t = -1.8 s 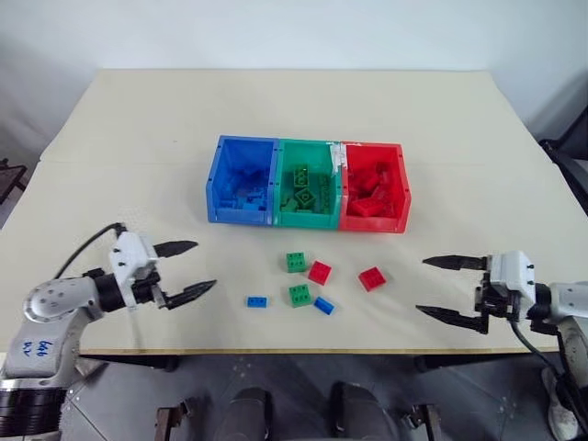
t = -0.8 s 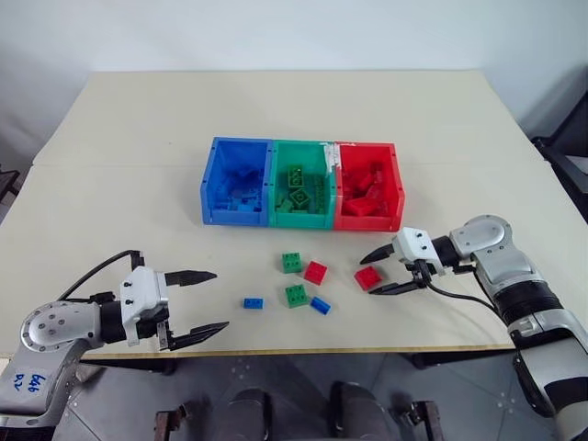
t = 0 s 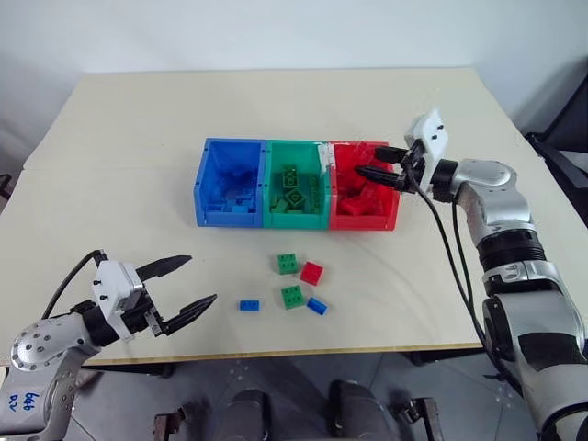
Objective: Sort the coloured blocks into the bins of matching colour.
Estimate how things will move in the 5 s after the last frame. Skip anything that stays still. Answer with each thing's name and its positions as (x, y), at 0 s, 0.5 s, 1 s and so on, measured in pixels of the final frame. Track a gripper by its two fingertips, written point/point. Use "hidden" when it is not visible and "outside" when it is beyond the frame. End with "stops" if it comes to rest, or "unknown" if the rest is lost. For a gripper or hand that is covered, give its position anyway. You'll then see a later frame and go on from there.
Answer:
red square block: (364, 153) (349, 177) (345, 181) (348, 181) (348, 181) (347, 180) (349, 180) (348, 179) (345, 179) (342, 179) (338, 179)
red square block: (311, 273) (311, 273) (312, 273) (314, 273) (320, 264) (345, 200) (356, 176) (352, 186) (349, 186) (346, 186) (343, 186)
small blue block: (317, 306) (317, 306) (317, 306) (319, 306) (319, 306) (318, 307) (320, 308) (319, 307) (316, 300) (309, 266) (301, 233)
left gripper: (192, 257)/(217, 295) (224, 261)/(240, 305) (239, 267)/(250, 315) (217, 283)/(233, 327) (217, 272)/(236, 316) (227, 253)/(248, 296) (232, 250)/(250, 292) (239, 256)/(252, 300) (226, 264)/(237, 308) (211, 264)/(229, 304) (196, 263)/(220, 301)
right gripper: (370, 151)/(355, 168) (388, 213)/(381, 246) (380, 255)/(379, 294) (322, 252)/(319, 289) (317, 249)/(310, 274) (347, 190)/(336, 207) (384, 176)/(370, 206) (399, 230)/(388, 272) (368, 271)/(365, 313) (340, 246)/(337, 276) (313, 222)/(310, 239)

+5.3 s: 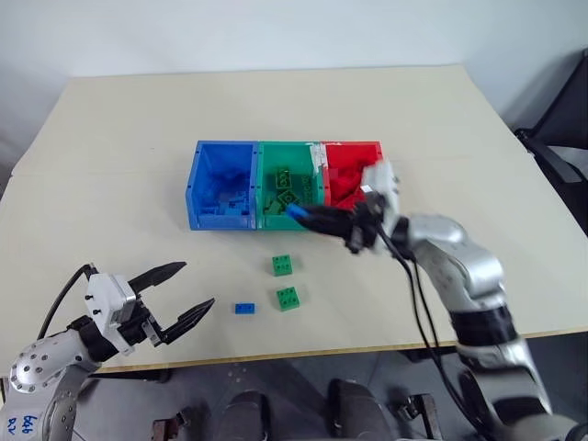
red square block: (336, 179) hidden hidden (332, 178) (335, 178) (336, 178) hidden (333, 178) (335, 178) (346, 180) (351, 180)
red square block: (341, 186) hidden hidden (337, 186) (339, 186) (341, 186) hidden (337, 186) (339, 186) (351, 187) (356, 187)
small blue block: (297, 212) (231, 179) (241, 190) (237, 191) (239, 191) (240, 191) (236, 191) (237, 191) (239, 191) (252, 190) (257, 189)
green square block: (288, 299) (289, 300) (289, 300) (286, 300) (287, 300) (286, 303) (289, 198) (294, 184) (295, 183) (305, 183) (309, 183)
green square block: (282, 266) (283, 266) (282, 266) (279, 266) (280, 266) (282, 266) (279, 266) (280, 267) (282, 267) (289, 265) (296, 257)
left gripper: (187, 263)/(215, 299) (175, 263)/(205, 297) (192, 260)/(217, 297) (226, 258)/(241, 301) (207, 270)/(221, 314) (196, 267)/(214, 310) (190, 261)/(212, 302) (180, 256)/(206, 292) (181, 258)/(202, 295) (252, 247)/(266, 285) (293, 243)/(303, 271)
right gripper: (296, 208)/(293, 217) (241, 169)/(233, 187) (297, 180)/(284, 222) (386, 251)/(381, 296) (322, 272)/(327, 317) (288, 289)/(290, 315) (293, 189)/(281, 208) (306, 147)/(288, 186) (359, 237)/(356, 283) (373, 263)/(370, 311) (377, 261)/(367, 309)

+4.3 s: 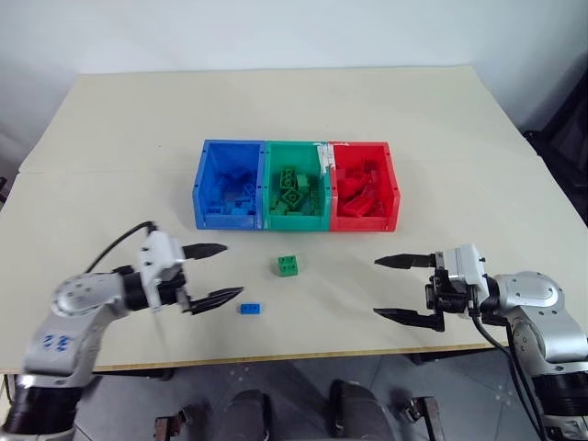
green square block: (288, 266) (292, 265) (302, 246) (302, 217) (301, 197) (306, 198) (301, 198) (306, 198) stops
small blue block: (250, 309) (254, 306) (255, 305) (251, 307) (249, 308) (254, 307) (250, 309) (254, 307) (246, 212) (245, 182) (247, 187)
left gripper: (228, 247)/(243, 288) (289, 247)/(300, 281) (300, 238)/(308, 256) (269, 198)/(286, 225) (221, 183)/(243, 221) (128, 259)/(153, 293) (238, 269)/(243, 314) (252, 295)/(253, 314) (240, 212)/(247, 222) (231, 165)/(248, 176) (190, 203)/(210, 223)
right gripper: (374, 262)/(373, 310) (371, 265)/(365, 313) (386, 256)/(371, 301) (400, 234)/(379, 275) (395, 223)/(375, 265) (341, 244)/(338, 295) (371, 266)/(368, 313) (379, 269)/(372, 317) (392, 238)/(371, 280) (400, 221)/(373, 260) (389, 230)/(370, 271)

